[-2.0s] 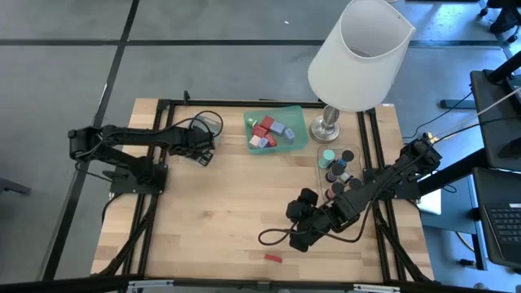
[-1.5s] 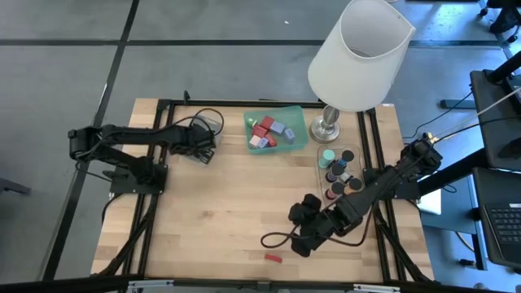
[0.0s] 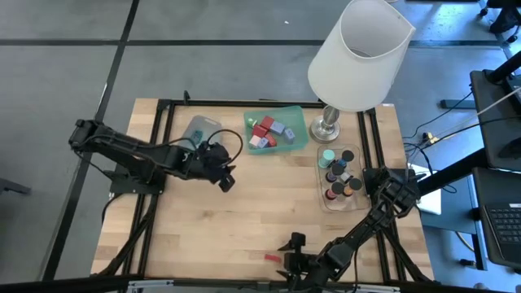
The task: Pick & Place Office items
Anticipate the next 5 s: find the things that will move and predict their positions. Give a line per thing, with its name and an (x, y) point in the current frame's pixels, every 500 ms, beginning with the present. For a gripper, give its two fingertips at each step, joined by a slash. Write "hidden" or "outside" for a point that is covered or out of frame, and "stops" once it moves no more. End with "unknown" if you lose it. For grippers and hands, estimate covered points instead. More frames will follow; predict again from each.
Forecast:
small red rectangular item: (274, 258) (274, 258) (267, 237) (260, 218) (255, 210) (254, 208) (254, 209) (254, 209) hidden hidden hidden
robot's left gripper: (230, 159)/(235, 165) (237, 172)/(241, 179) (246, 199)/(245, 208) (241, 211)/(237, 227) (251, 201)/(249, 221) (251, 204)/(250, 216) (251, 207)/(251, 212) (251, 205)/(251, 210) (251, 163)/(252, 167) (215, 131)/(218, 134) (210, 139)/(212, 141)
robot's right gripper: (277, 270)/(279, 250) (277, 264)/(278, 255) (275, 249)/(276, 245) (268, 220)/(270, 215) (259, 210)/(260, 205) (260, 209)/(261, 204) (259, 210)/(260, 205) (258, 221)/(260, 206) (274, 223)/(277, 201) (278, 220)/(281, 199) (278, 219)/(282, 198)

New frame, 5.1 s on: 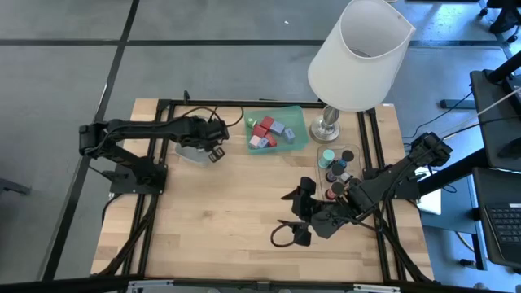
robot's left gripper: (209, 138)/(211, 141) (205, 142)/(207, 144) (200, 148)/(202, 151) (201, 143)/(206, 149) (198, 131)/(202, 136) (169, 117)/(173, 121) (191, 131)/(192, 135) (205, 138)/(206, 142) (207, 141)/(208, 144) stops
robot's right gripper: (278, 220)/(282, 198) (278, 220)/(281, 199) (278, 220)/(281, 199) (278, 220)/(281, 199) (281, 222)/(284, 201) (283, 228)/(284, 207) (282, 225)/(283, 204) (281, 218)/(283, 198) (292, 210)/(293, 190) (310, 200)/(308, 181) (320, 190)/(319, 173)

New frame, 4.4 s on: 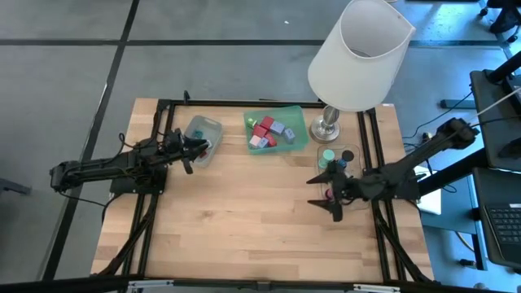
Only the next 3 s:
robot's right gripper: (306, 202)/(306, 184) (318, 192)/(317, 174) (322, 186)/(321, 168) (321, 173)/(324, 157) (324, 155)/(332, 142) stops

